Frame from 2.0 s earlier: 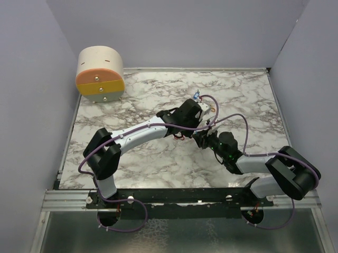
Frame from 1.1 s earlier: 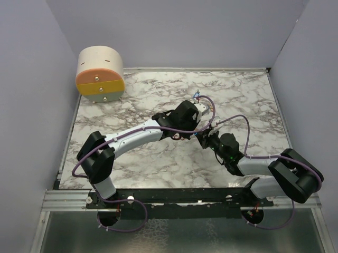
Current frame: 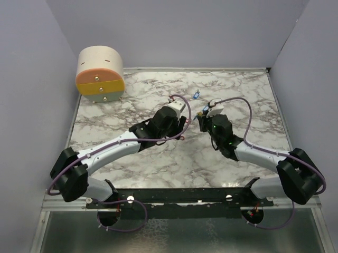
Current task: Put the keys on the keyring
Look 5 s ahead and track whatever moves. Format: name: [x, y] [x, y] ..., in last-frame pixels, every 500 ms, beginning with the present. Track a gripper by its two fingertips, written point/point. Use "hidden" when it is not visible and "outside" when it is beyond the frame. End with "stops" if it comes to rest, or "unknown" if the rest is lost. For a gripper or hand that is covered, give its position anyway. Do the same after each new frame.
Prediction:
blue carabiner keyring: [196, 117] [205, 112] [210, 115] hidden hidden hidden hidden hidden hidden hidden hidden
robot's left gripper: [172, 124]/[182, 130] [163, 122]/[181, 129] [161, 120]/[180, 125] [162, 121]/[181, 125] [161, 121]/[179, 125] [160, 121]/[178, 124] [160, 121]/[178, 124] [160, 121]/[178, 125] [165, 129]/[181, 134] [166, 126]/[182, 131] [159, 125]/[175, 128]
robot's right gripper: [199, 116]/[200, 116] [210, 113]/[210, 113] [211, 116]/[219, 117] [201, 120]/[207, 119] [192, 120]/[197, 119] [190, 120]/[194, 118] [190, 121]/[191, 120] [190, 122]/[191, 122] [191, 122]/[193, 121] [183, 130]/[187, 128] [179, 137]/[187, 130]

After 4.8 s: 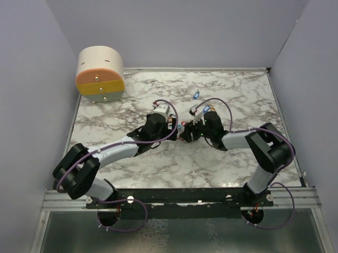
robot's left gripper: [161, 127]/[177, 131] [156, 124]/[173, 126] [154, 124]/[170, 126] stops
robot's right gripper: [180, 135]/[186, 130] [176, 142]/[185, 133] [172, 139]/[180, 131] [175, 138]/[183, 132] [177, 137]/[182, 134] [178, 135]/[184, 133] [181, 137]/[189, 134] stops

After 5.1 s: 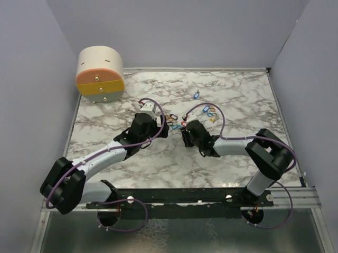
red carabiner keyring: [184, 138] [184, 138] [186, 139] [189, 137] [191, 135] stops
robot's left gripper: [152, 125]/[168, 127] [152, 125]/[168, 127] [152, 125]/[168, 127] [154, 129]/[169, 131] [157, 124]/[170, 126] [162, 124]/[171, 126] [164, 125]/[171, 127] [165, 126]/[170, 127] [164, 127]/[169, 128] [162, 126]/[170, 129] [157, 127]/[169, 129]
robot's right gripper: [183, 139]/[189, 137] [185, 138]/[187, 137] [187, 138]/[187, 137] [190, 135]/[190, 135] [191, 134]/[192, 134] stops

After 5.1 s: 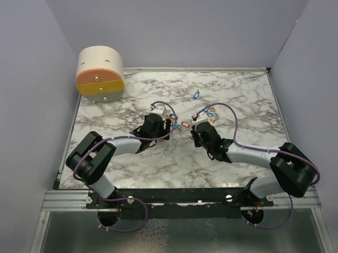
robot's left gripper: [156, 128]/[169, 131] [156, 130]/[169, 132] [161, 131]/[174, 133] [163, 137]/[176, 139] [162, 122]/[175, 125] [163, 121]/[173, 125] [165, 124]/[173, 128] [165, 125]/[171, 128] [163, 125]/[169, 127] [164, 127]/[167, 128] [163, 128]/[165, 128]

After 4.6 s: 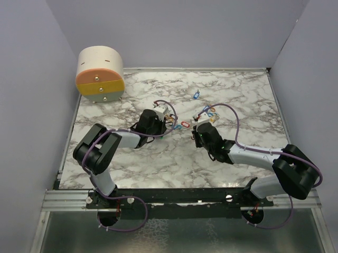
key with green tag: [162, 135] hidden hidden hidden hidden hidden hidden hidden [178, 138] [183, 138] [186, 145]
robot's left gripper: [164, 127]/[166, 128] [163, 128]/[165, 128] [161, 127]/[166, 129] [161, 128]/[166, 130] [162, 128]/[165, 130] [164, 129]/[164, 129] [163, 126]/[163, 126] [166, 127]/[166, 127] [175, 131]/[175, 131] [184, 135]/[185, 136] [186, 136]/[186, 136]

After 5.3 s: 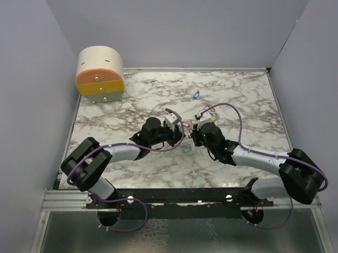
red carabiner keyring: [191, 133] [192, 139] [194, 145] [194, 147] [194, 147] [194, 148] [192, 149] hidden hidden [198, 140] hidden
robot's left gripper: [185, 134]/[186, 135] [183, 138]/[186, 141] [182, 138]/[187, 143] [184, 141]/[190, 146] [184, 141]/[189, 146] [179, 134]/[186, 139] [175, 133]/[183, 139] stops
robot's right gripper: [192, 134]/[192, 134] [196, 138]/[197, 138] [195, 146]/[196, 146] [198, 144]/[198, 144] [199, 145]/[200, 145] [194, 149]/[195, 149] [192, 148]/[193, 148] [195, 149]/[195, 149] [194, 148]/[195, 148] [196, 145]/[196, 145] [195, 147]/[200, 146]

